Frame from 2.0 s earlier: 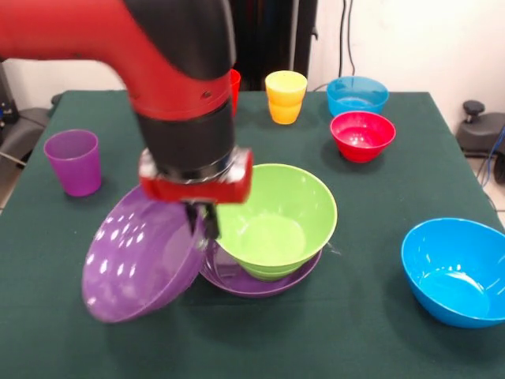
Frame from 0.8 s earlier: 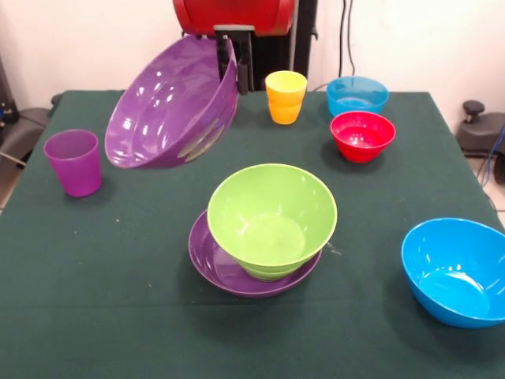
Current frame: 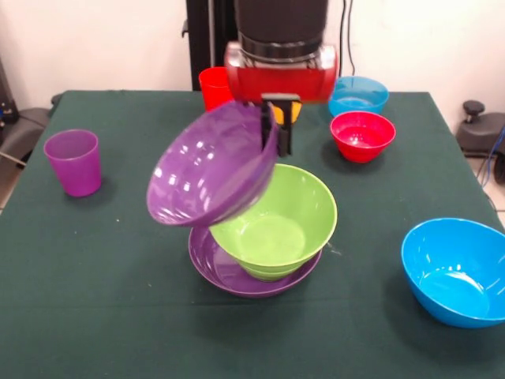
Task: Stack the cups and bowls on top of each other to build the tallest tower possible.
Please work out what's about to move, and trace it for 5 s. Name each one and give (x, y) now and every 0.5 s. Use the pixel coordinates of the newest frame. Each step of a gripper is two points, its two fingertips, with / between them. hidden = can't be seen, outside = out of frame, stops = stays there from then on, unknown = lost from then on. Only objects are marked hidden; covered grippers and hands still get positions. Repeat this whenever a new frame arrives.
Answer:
shallow purple bowl: (213, 164) (238, 178) (235, 171) (232, 166) (227, 164) (231, 164) (241, 165) stops
large green bowl: (272, 218) (256, 216) (250, 217) (244, 218) (238, 220) (243, 218) (258, 215) (275, 215) (244, 215) (260, 214) (255, 214)
small green bowl: (268, 250) (262, 251) (256, 254) (252, 257) (249, 258) (250, 258) (257, 257) (272, 260) (256, 259) (268, 255) (263, 256)
gripper: (274, 150)/(274, 150) (299, 173)/(299, 173) (297, 165)/(297, 165) (291, 163)/(291, 163) (287, 162)/(287, 162) (283, 160)/(283, 160) (307, 163)/(274, 159) (307, 165)/(273, 160) (307, 166)/(273, 162) (308, 168)/(273, 163) (324, 240)/(285, 234)

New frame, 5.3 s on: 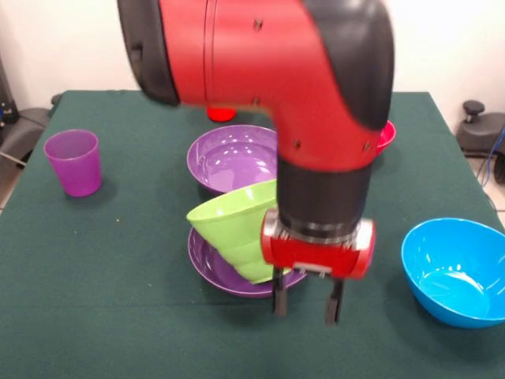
large green bowl: (248, 214) (261, 212) (245, 215) (260, 213) (251, 214) (253, 213) (253, 213) (255, 202) (265, 182) (267, 187) (267, 189)
small green bowl: (258, 257) (268, 254) (256, 258) (268, 255) (261, 256) (263, 256) (264, 254) (257, 254) (251, 252) (244, 247) (242, 246)
gripper: (328, 313)/(289, 306) (307, 347)/(271, 340) (302, 355)/(267, 347) (297, 357)/(262, 348) (264, 329)/(229, 320) (234, 298)/(200, 288) (228, 285)/(196, 275) (248, 254)/(218, 246) (245, 185)/(214, 178) (240, 169)/(208, 162) (243, 169)/(211, 162)

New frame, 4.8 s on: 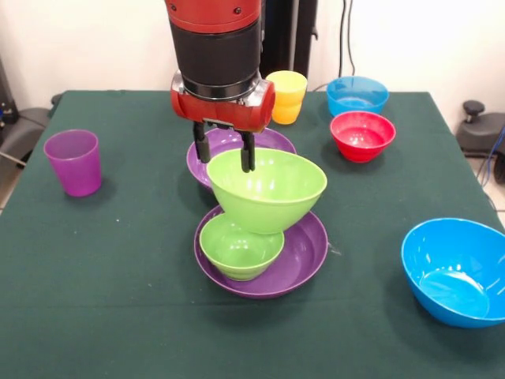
large green bowl: (267, 189) (267, 189) (267, 189) (264, 190) (244, 200) (246, 191) (252, 184) stops
small green bowl: (242, 246) (242, 246) (242, 246) (241, 246) (244, 246) (248, 240) (251, 234) stops
gripper: (242, 169)/(210, 162) (243, 168)/(212, 161) (248, 157)/(216, 150) (257, 180)/(226, 173) (259, 226)/(230, 220) (262, 230)/(233, 224) (261, 228)/(231, 223) (253, 206)/(221, 200) (248, 191)/(214, 183) (271, 191)/(232, 183) (289, 194)/(249, 186)

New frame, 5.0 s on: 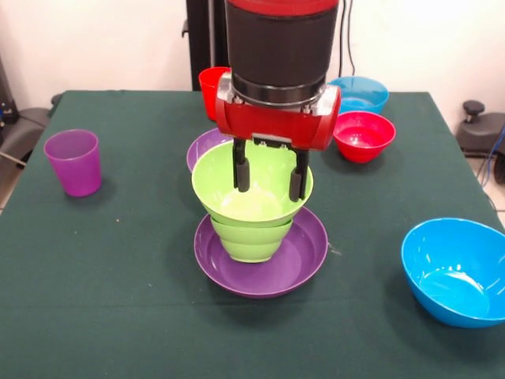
large green bowl: (252, 183) (252, 183) (252, 183) (252, 183) (252, 183) (252, 183) (254, 184) (274, 213) (287, 259) (286, 278) (290, 280)
deep purple plate: (261, 248) (261, 248) (261, 248) (261, 248) (261, 248) (261, 248) (261, 248) (261, 248) (273, 242) (282, 241) (281, 241)
gripper: (289, 196)/(249, 188) (266, 214)/(229, 206) (224, 208)/(193, 200) (216, 207)/(187, 200) (221, 213)/(193, 207) (226, 215)/(198, 208) (227, 214)/(199, 207) (237, 225)/(207, 219) (225, 260)/(225, 260) (222, 279)/(222, 279) (227, 285)/(227, 285)

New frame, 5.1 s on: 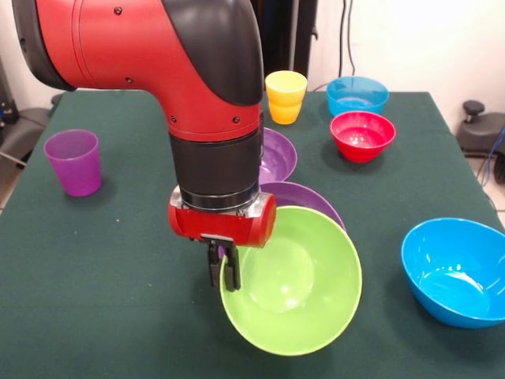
large green bowl: (290, 280) (287, 247) (272, 152) (259, 98) (272, 87) (292, 85) (305, 94) (308, 141) (286, 197) (252, 189) (261, 179)
deep purple plate: (281, 241) (277, 242) (268, 246) stops
gripper: (227, 286)/(227, 286) (229, 275)/(229, 275) (218, 162)/(218, 162) (188, 99)/(188, 99) (210, 101)/(210, 101) (231, 101)/(231, 101) (242, 104)/(242, 104) (245, 160)/(245, 160) (214, 202)/(214, 202) (179, 195)/(179, 195) (185, 183)/(185, 183)

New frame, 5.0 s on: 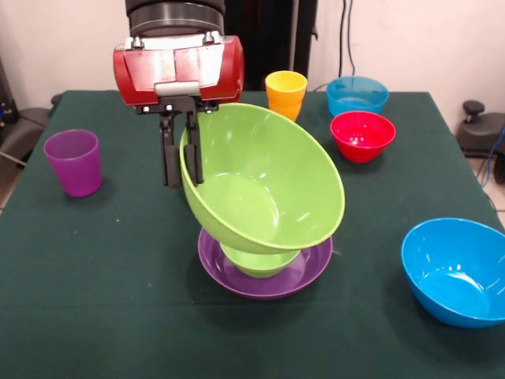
large green bowl: (261, 179) (297, 164) (344, 174) (335, 180) (307, 179) (262, 174) (255, 172) (285, 175) (325, 187) (329, 194) (311, 196)
gripper: (185, 183)/(185, 183) (219, 171)/(219, 171) (284, 182)/(284, 182) (287, 192)/(287, 192) (265, 193)/(265, 193) (205, 183)/(205, 183) (197, 182)/(197, 182) (231, 189)/(231, 189) (278, 203)/(278, 203) (279, 213)/(279, 213) (261, 214)/(261, 214)

